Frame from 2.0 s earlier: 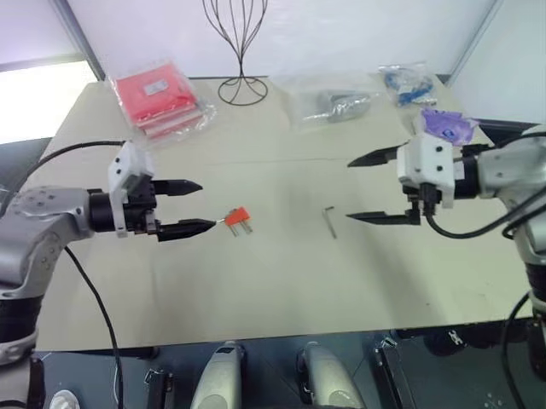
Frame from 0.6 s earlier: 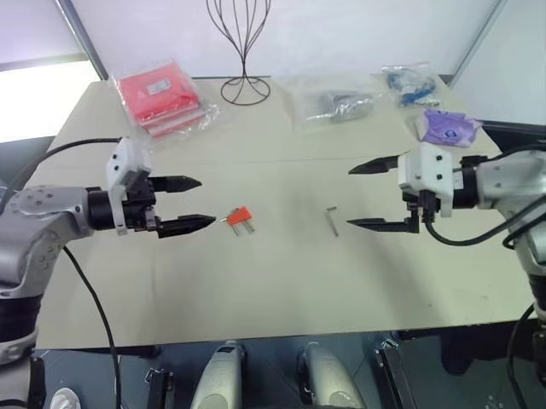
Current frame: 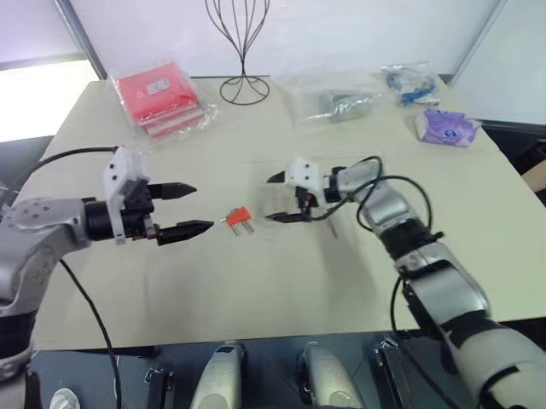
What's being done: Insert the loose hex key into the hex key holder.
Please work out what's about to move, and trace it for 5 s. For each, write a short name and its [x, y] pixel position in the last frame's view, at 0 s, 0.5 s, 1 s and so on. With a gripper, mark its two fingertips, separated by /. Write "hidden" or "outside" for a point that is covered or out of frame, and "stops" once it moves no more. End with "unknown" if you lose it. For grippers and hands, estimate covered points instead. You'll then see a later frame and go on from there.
orange hex key holder: [237, 219] [235, 219] [233, 220] [233, 220] [230, 221] [227, 223] [222, 224] [218, 225] [222, 219] [233, 193] [232, 176]
left gripper: [197, 189]/[214, 223] [174, 195]/[196, 228] [172, 194]/[195, 227] [172, 194]/[195, 227] [176, 195]/[199, 228] [178, 194]/[201, 228] [178, 196]/[200, 229] [177, 199]/[200, 231] [177, 195]/[200, 227] [190, 178]/[211, 210] [216, 159]/[233, 190]
right gripper: [266, 181]/[264, 217] [253, 187]/[249, 221] [241, 193]/[235, 226] [238, 195]/[235, 230] [240, 192]/[236, 226] [239, 196]/[234, 230] [235, 200]/[229, 233] [229, 203]/[223, 237] [230, 210]/[228, 223] [241, 184]/[242, 199] [243, 165]/[246, 182]

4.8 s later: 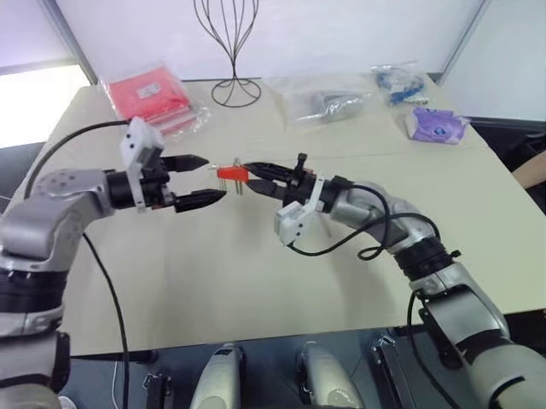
silver hex key: [325, 221] [325, 221] [325, 221] [325, 221] [325, 221] [325, 221] [327, 221] [326, 221] [326, 221] [328, 217] [309, 129]
left gripper: [209, 161]/[227, 192] [225, 156]/[241, 187] [235, 160]/[243, 178] [238, 164]/[242, 172] [238, 164]/[243, 171] [237, 168]/[242, 175] [235, 169]/[240, 176] [234, 176]/[239, 181] [233, 177]/[238, 183] [233, 178]/[238, 184] [240, 170]/[245, 177]
right gripper: [242, 165]/[246, 181] [243, 165]/[247, 182] [247, 163]/[251, 180] [250, 161]/[253, 178] [249, 157]/[251, 181] [292, 138]/[284, 178] [314, 144]/[299, 189] [311, 187]/[305, 228] [311, 187]/[307, 223] [323, 210]/[323, 217] [308, 124]/[303, 129]

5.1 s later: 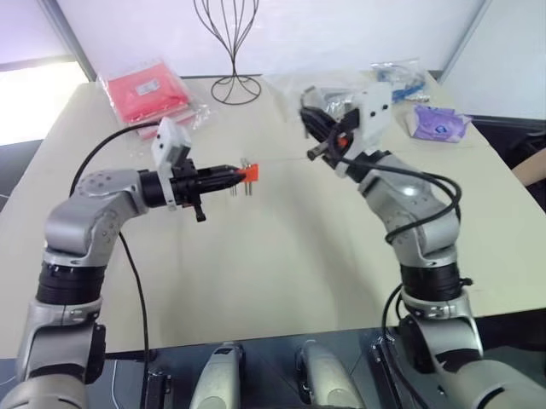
orange hex key holder: [244, 176] [253, 163] [253, 160] [252, 159] [252, 159] [254, 159] [254, 158] [252, 156] [251, 154] [252, 151] [252, 147]
silver hex key: [305, 111] [255, 107] [257, 115] [260, 121] [261, 121] [260, 120] [262, 119] [262, 115] [270, 105] [267, 100] [263, 101]
left gripper: [241, 169]/[247, 176] [250, 156]/[255, 163] [249, 153]/[255, 160] [248, 153]/[254, 159] [248, 153]/[254, 159] [250, 151]/[256, 158] [250, 150]/[256, 157] [249, 149]/[255, 155] [248, 146]/[254, 154] [248, 144]/[254, 151] [248, 139]/[254, 145]
right gripper: [305, 107]/[299, 112] [254, 103]/[249, 107] [256, 112]/[251, 116] [260, 116]/[254, 120] [261, 116]/[256, 120] [260, 115]/[255, 119] [261, 114]/[256, 118] [261, 109]/[256, 113] [269, 99]/[264, 104] [267, 95]/[261, 99] [263, 96]/[257, 100]

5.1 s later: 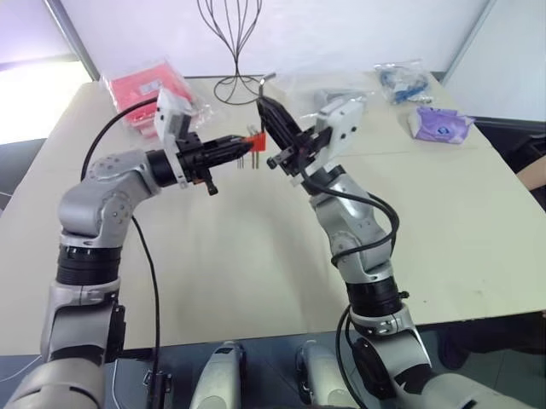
silver hex key: [263, 101] [264, 95] [261, 92] [261, 95] [264, 96] [264, 97] [263, 100] [264, 99] [265, 100] [265, 123] [275, 142]
right gripper: [263, 96]/[257, 101] [264, 89]/[258, 93] [260, 86]/[255, 90] [260, 89]/[255, 94] [264, 90]/[258, 95] [264, 91]/[258, 95] [263, 94]/[257, 98] [264, 93]/[258, 97] [265, 93]/[259, 97] [269, 100]/[249, 110] [350, 154]/[315, 182]

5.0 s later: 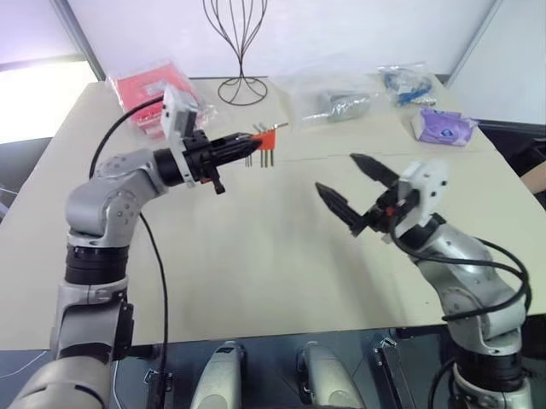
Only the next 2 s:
orange hex key holder: [261, 144] [314, 186] [329, 210] [319, 221] [313, 228]
silver hex key: [275, 142] [327, 187] [340, 211] [330, 221] [323, 228]
left gripper: [256, 135]/[263, 141] [311, 178]/[316, 183] [328, 204]/[332, 207] [323, 213]/[328, 212] [311, 218]/[316, 214]
right gripper: [350, 154]/[315, 182] [349, 172]/[327, 220] [363, 194]/[351, 245] [360, 194]/[346, 243] [359, 193]/[345, 241]

